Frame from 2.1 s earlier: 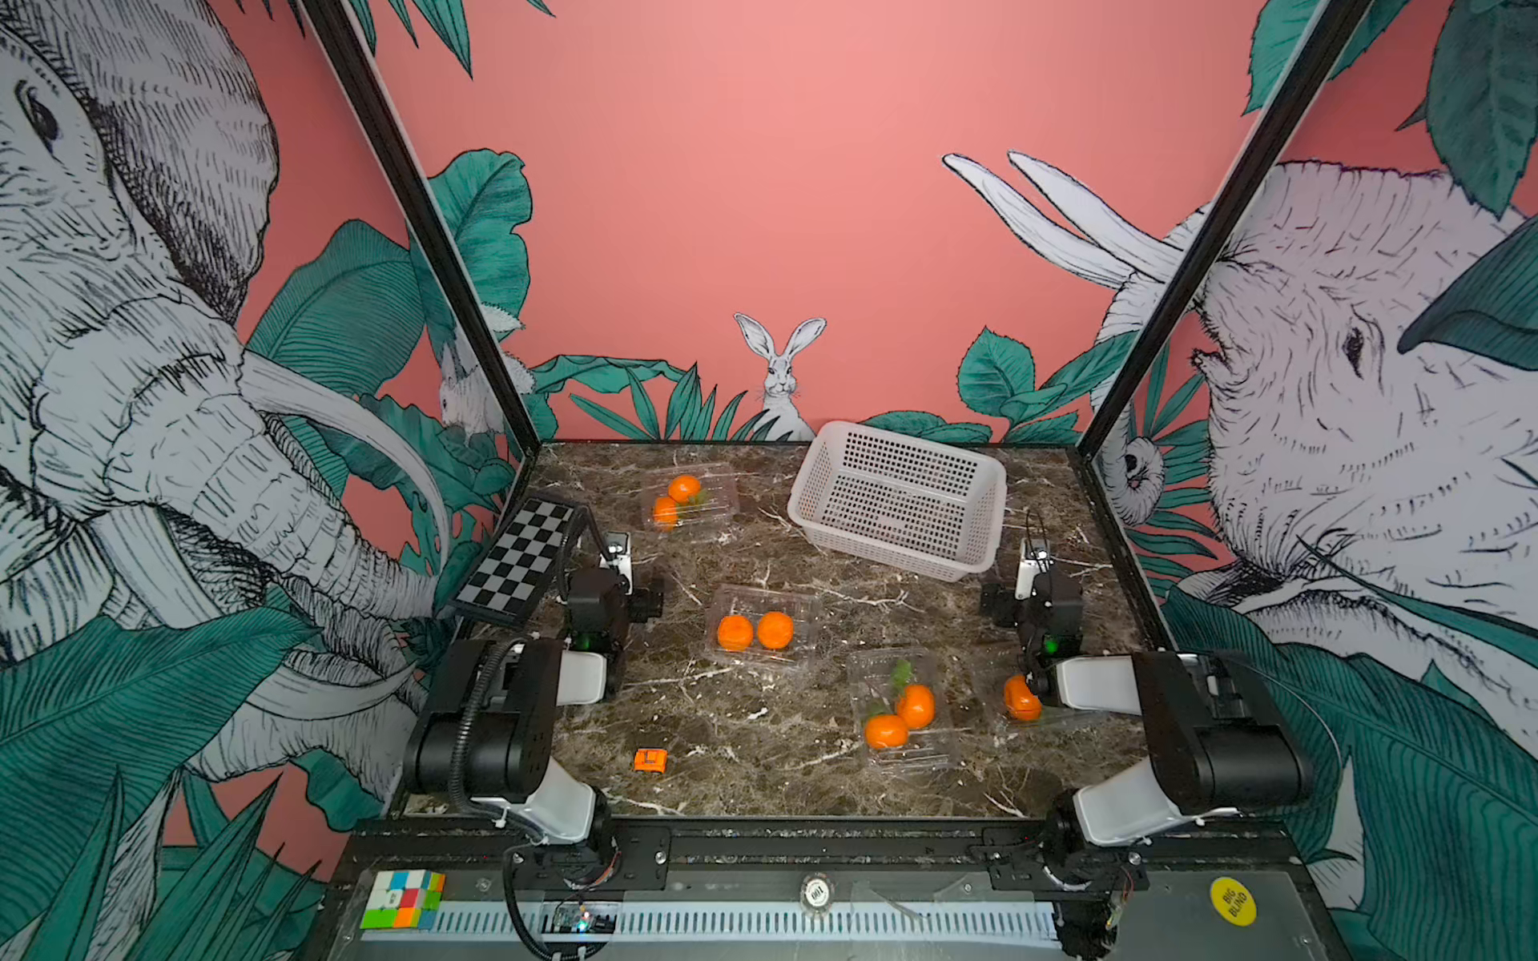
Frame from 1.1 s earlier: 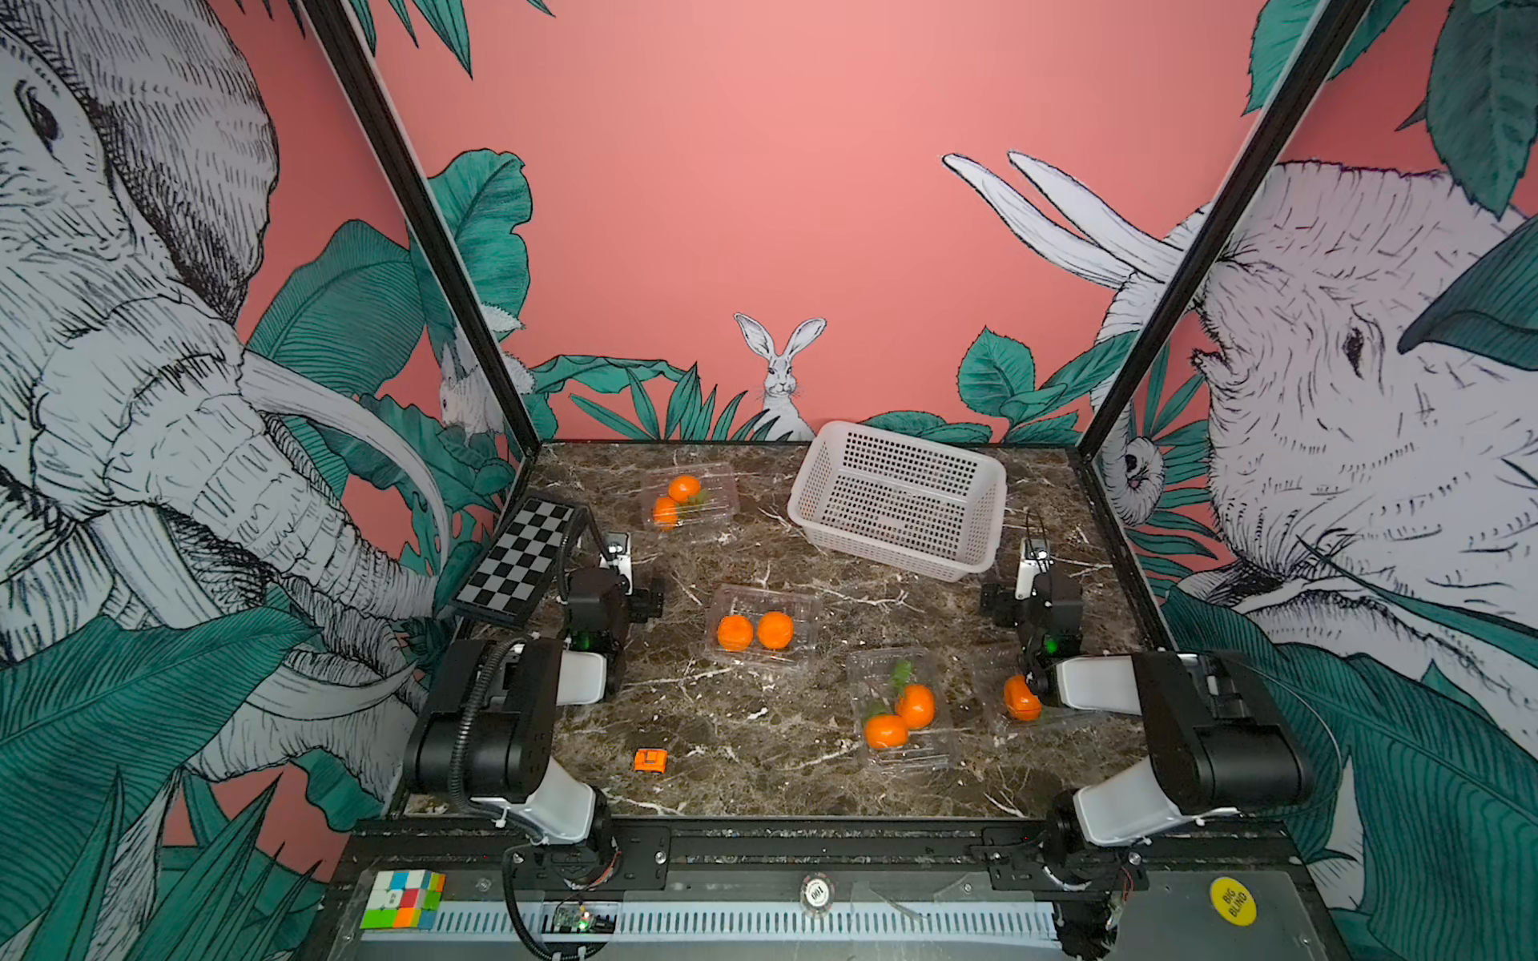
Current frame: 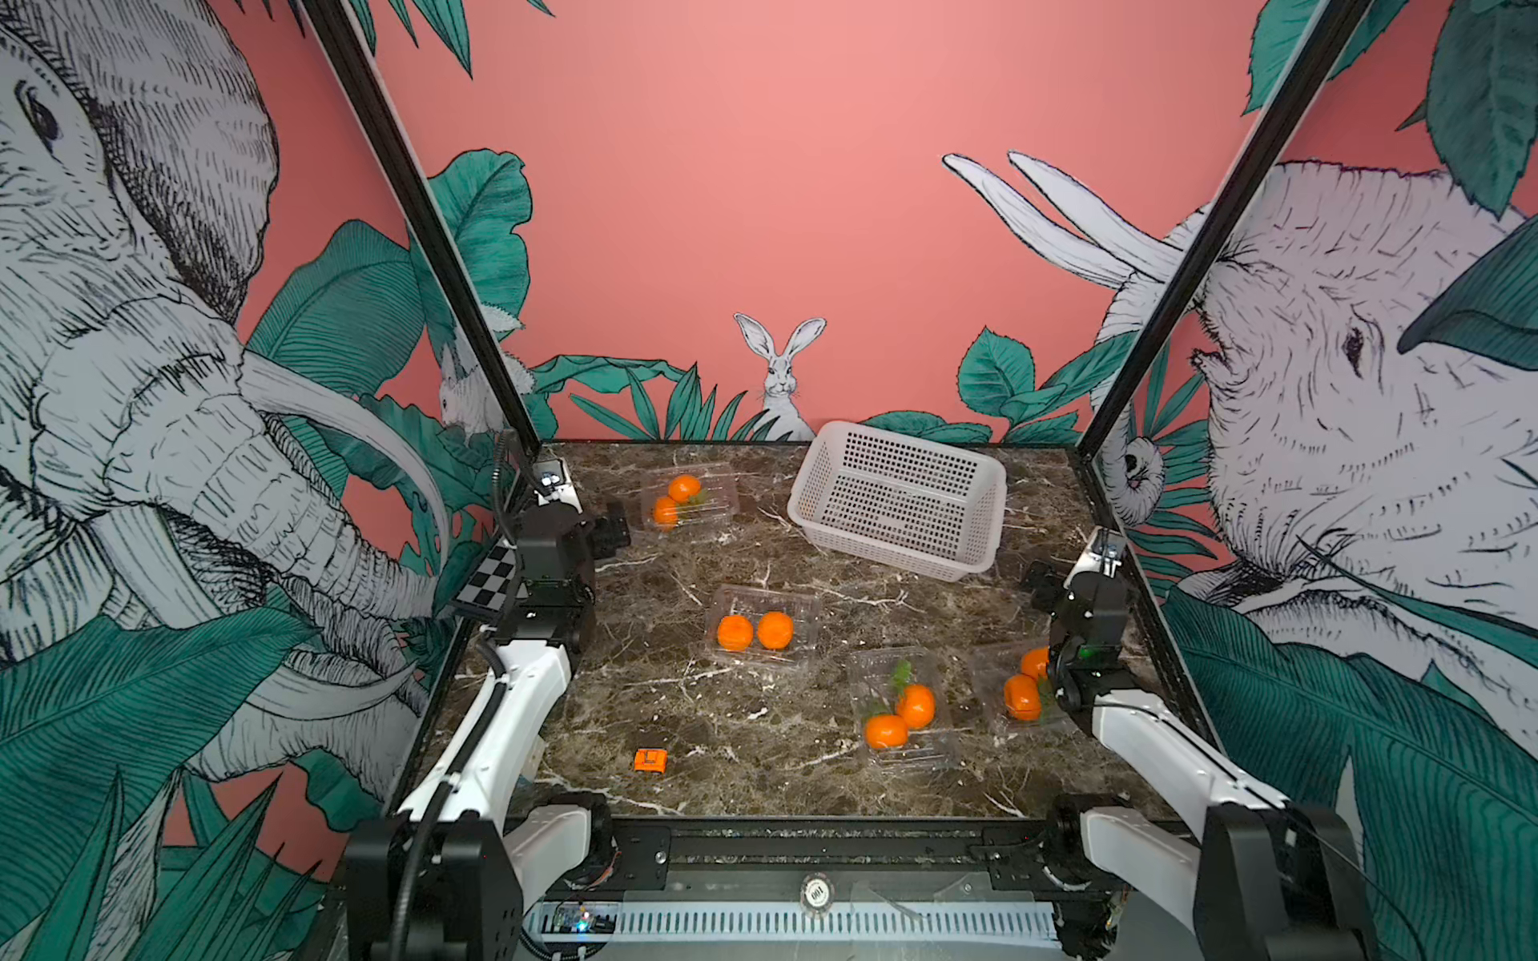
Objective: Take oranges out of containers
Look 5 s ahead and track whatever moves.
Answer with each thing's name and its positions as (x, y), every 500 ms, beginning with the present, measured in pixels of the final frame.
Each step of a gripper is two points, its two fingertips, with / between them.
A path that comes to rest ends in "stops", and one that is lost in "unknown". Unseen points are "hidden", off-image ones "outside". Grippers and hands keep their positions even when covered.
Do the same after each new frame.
white plastic basket: (896, 500) (896, 500) (895, 498) (889, 488) (877, 470) stops
clear container with leafy oranges: (1036, 687) (1036, 687) (1036, 687) (1036, 687) (1036, 687) (1036, 687) (1036, 687) (1035, 686) (1025, 674) (995, 637) (970, 602)
robot's left gripper: (541, 510)/(609, 498) (685, 547)/(740, 537) (723, 561)/(774, 549) (739, 550)/(790, 541) (740, 549)/(792, 542) (740, 549)/(792, 542) (766, 553)/(821, 552) (829, 613)/(884, 621) (828, 631)/(882, 638) (822, 643)/(876, 648) (816, 645)/(869, 646)
robot's right gripper: (1044, 550)/(1109, 573) (1001, 535)/(1055, 557) (977, 550)/(1007, 562) (976, 521)/(983, 524) (963, 493)/(971, 495) (952, 479)/(989, 486) (1005, 523)/(1066, 545) (1042, 648)/(1105, 687) (1022, 675)/(1072, 726) (975, 617)/(1008, 669) (984, 572)/(999, 626)

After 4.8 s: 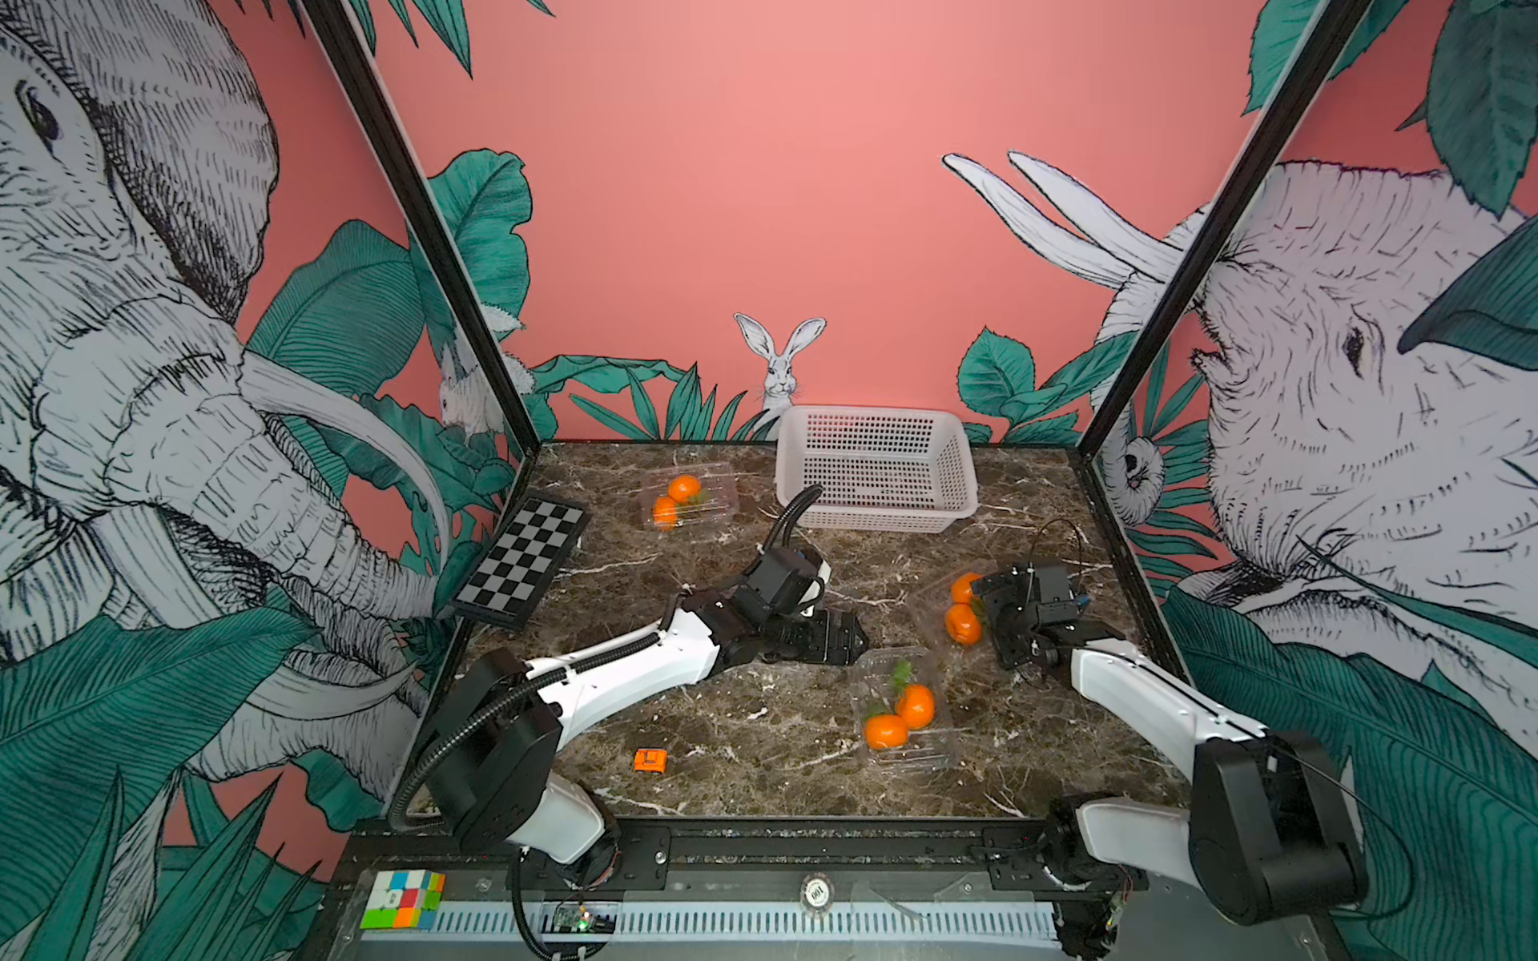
clear container with leafy oranges: (973, 608) (966, 593) (973, 586) (991, 576) stops
clear container with two oranges: (759, 627) (759, 627) (759, 627) (755, 625) (746, 621) (715, 608) (699, 601) stops
robot's left gripper: (814, 644)/(868, 645) (812, 633)/(864, 631) (812, 625)/(862, 614) (816, 636)/(866, 623) (826, 646)/(879, 637) (766, 625)/(819, 613) (814, 681)/(863, 662) (852, 682)/(893, 653) (843, 656)/(876, 620) (807, 617)/(844, 584) (804, 691)/(842, 655)
robot's right gripper: (980, 583)/(1000, 637) (991, 546)/(1020, 599) (919, 603)/(982, 604) (972, 602)/(1036, 606) (950, 611)/(1012, 622) (904, 637)/(963, 648) (896, 657)/(951, 677) (884, 650)/(932, 679) (876, 620)/(914, 661) (880, 556)/(917, 597) (881, 648)/(931, 676)

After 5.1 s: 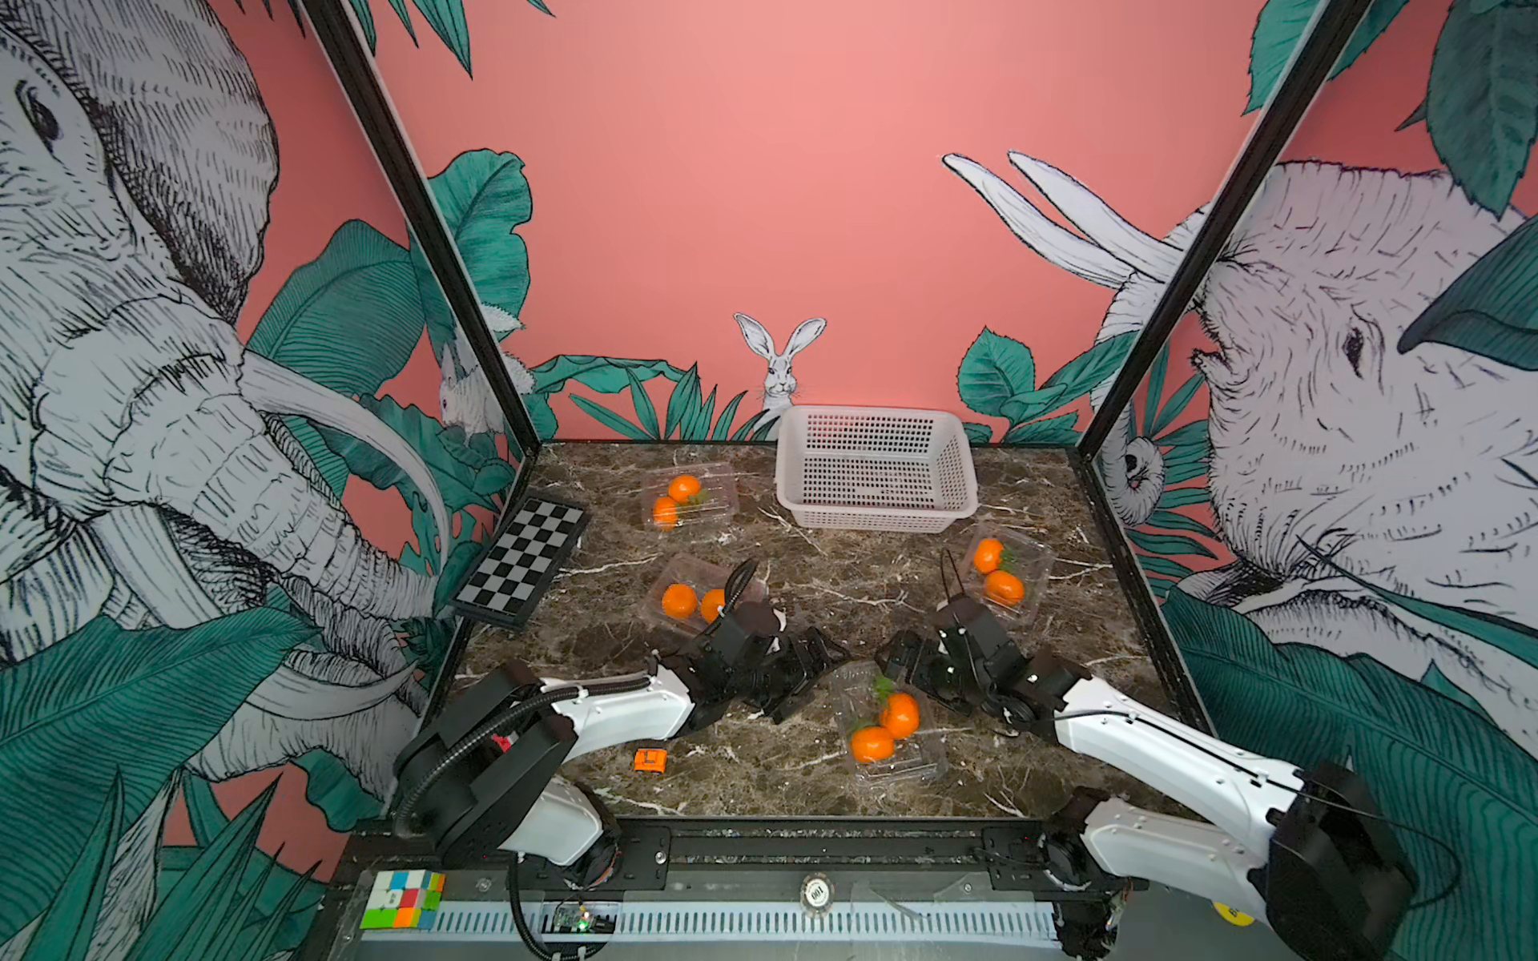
clear container with leafy oranges: (887, 721) (882, 721) (880, 711) (868, 645) (865, 631) (863, 629) (860, 621) (856, 600) (856, 596) (858, 598) (875, 605)
robot's left gripper: (813, 693)/(848, 655) (824, 683)/(851, 640) (830, 671)/(857, 626) (808, 586)/(830, 543) (783, 580)/(824, 551) (805, 590)/(855, 583) (801, 610)/(843, 587) (791, 619)/(836, 595) (788, 567)/(836, 556) (801, 589)/(842, 569) (815, 612)/(855, 589)
robot's right gripper: (878, 654)/(928, 681) (865, 647)/(909, 680) (863, 622)/(902, 662) (870, 529)/(901, 572) (891, 622)/(933, 660) (863, 641)/(904, 678) (871, 597)/(907, 636) (874, 549)/(909, 587) (875, 598)/(920, 623) (873, 578)/(915, 601) (880, 572)/(921, 592)

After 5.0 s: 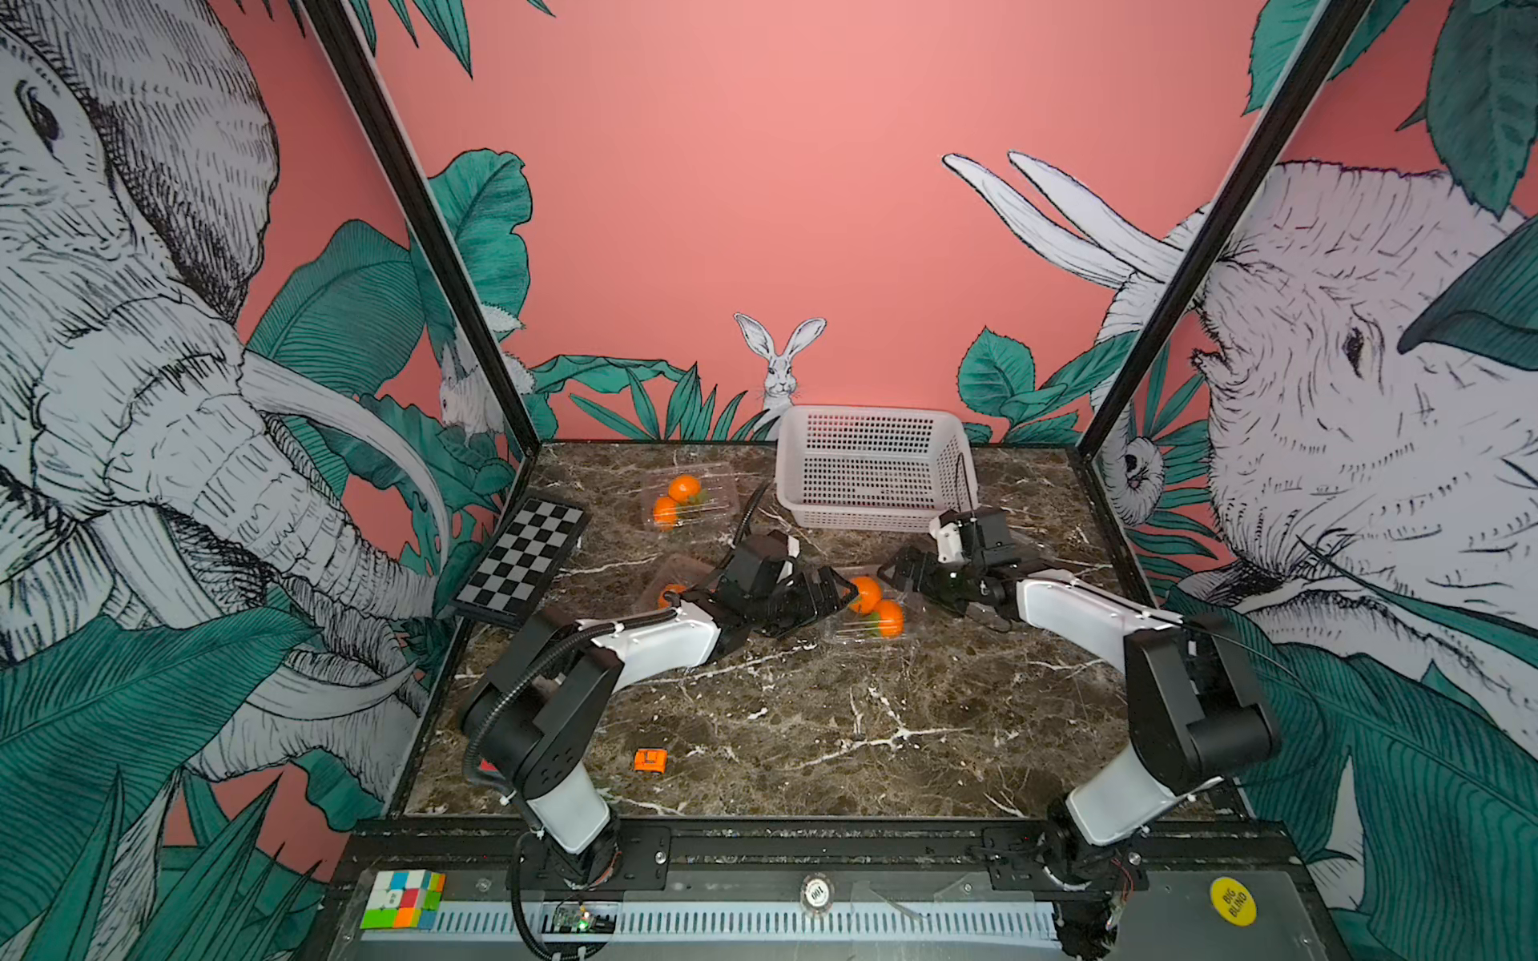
robot's left gripper: (815, 612)/(855, 590) (806, 604)/(850, 585) (823, 587)/(865, 567) (834, 575)/(875, 555) (832, 572)/(873, 552) (831, 571)/(870, 550) (829, 564)/(867, 542) stops
robot's right gripper: (880, 572)/(921, 593) (894, 592)/(933, 608) (886, 578)/(917, 594) (903, 574)/(927, 596) (907, 564)/(925, 587) (909, 555)/(920, 581) (908, 549)/(914, 579) (898, 551)/(902, 583) (893, 552)/(896, 585) (897, 542)/(898, 572) (900, 539)/(896, 567)

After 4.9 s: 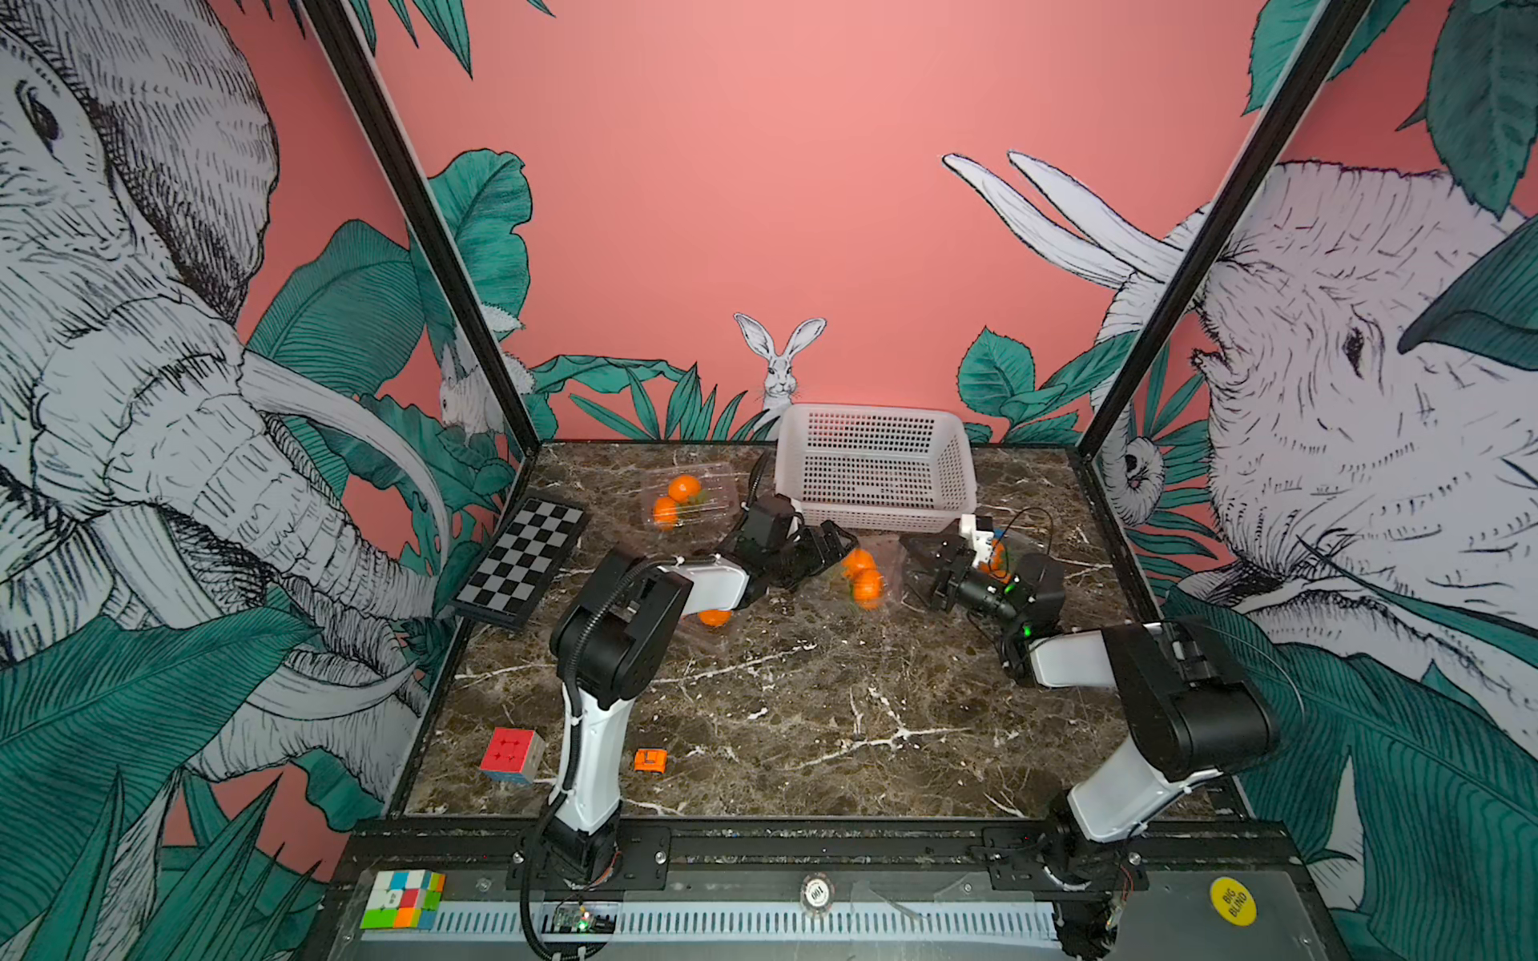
robot's right gripper: (900, 539)/(897, 567) (897, 538)/(892, 570) (902, 533)/(895, 568) (902, 536)/(895, 572) (896, 534)/(890, 571) (894, 533)/(889, 569) (904, 529)/(898, 569) (906, 534)/(901, 574) (909, 539)/(908, 573) (921, 567)/(928, 602) (915, 574)/(924, 607)

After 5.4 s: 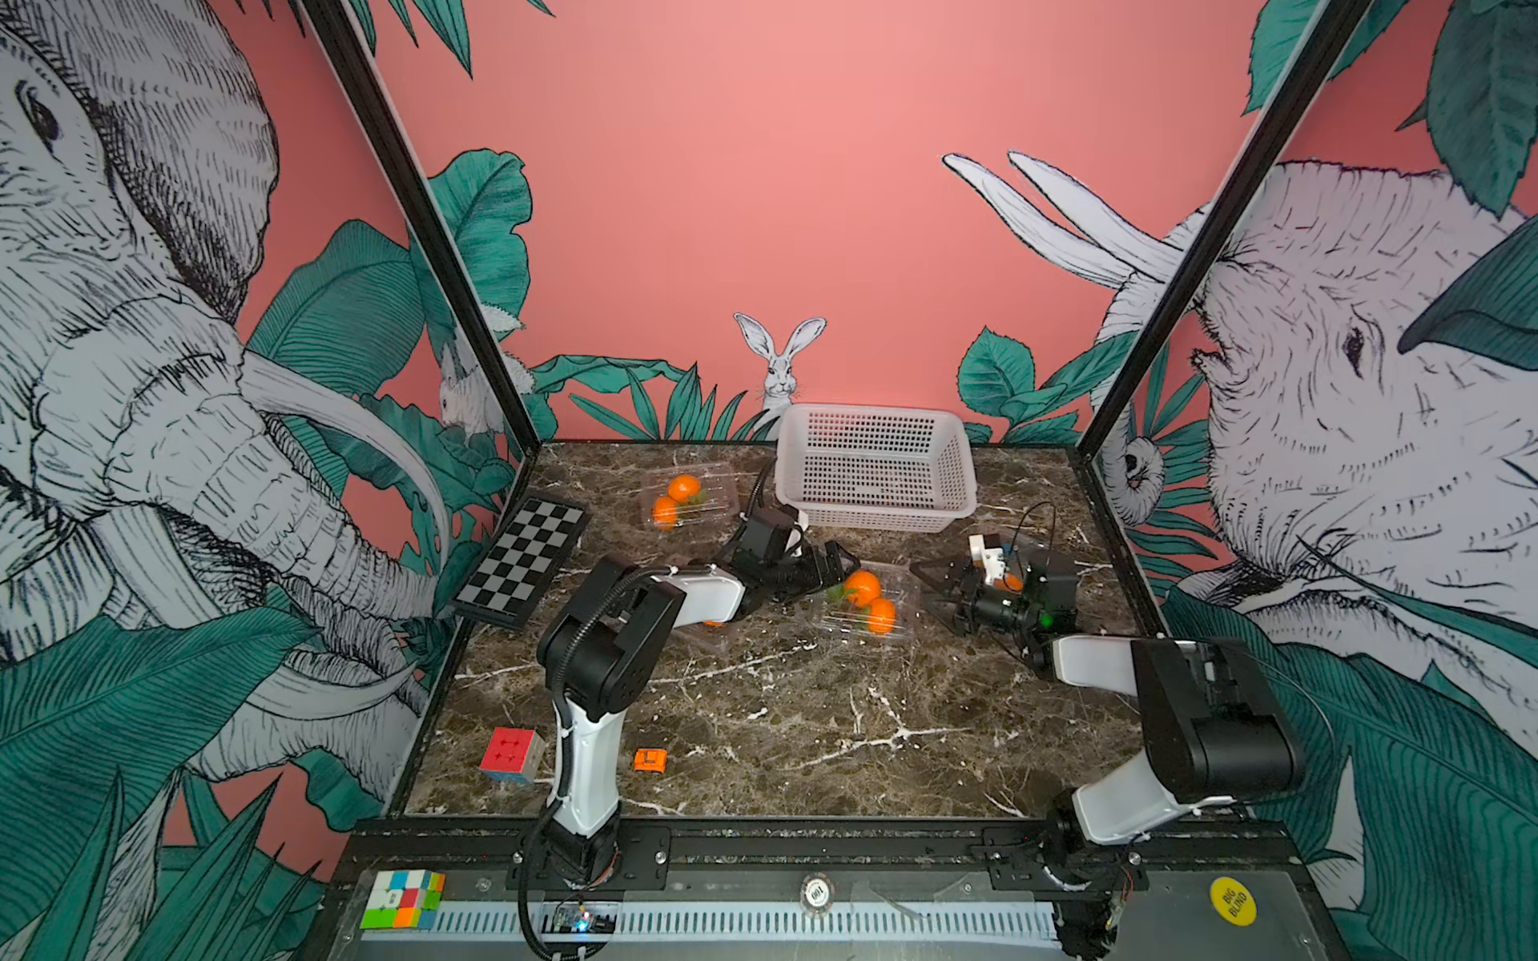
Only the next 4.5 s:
robot's right gripper: (911, 568)/(920, 599) (909, 558)/(914, 587) (907, 552)/(909, 577) (897, 554)/(900, 582) (897, 550)/(900, 579) (902, 557)/(903, 588) (901, 555)/(901, 585) (896, 550)/(892, 580) (890, 540)/(884, 576) (885, 542)/(881, 582)

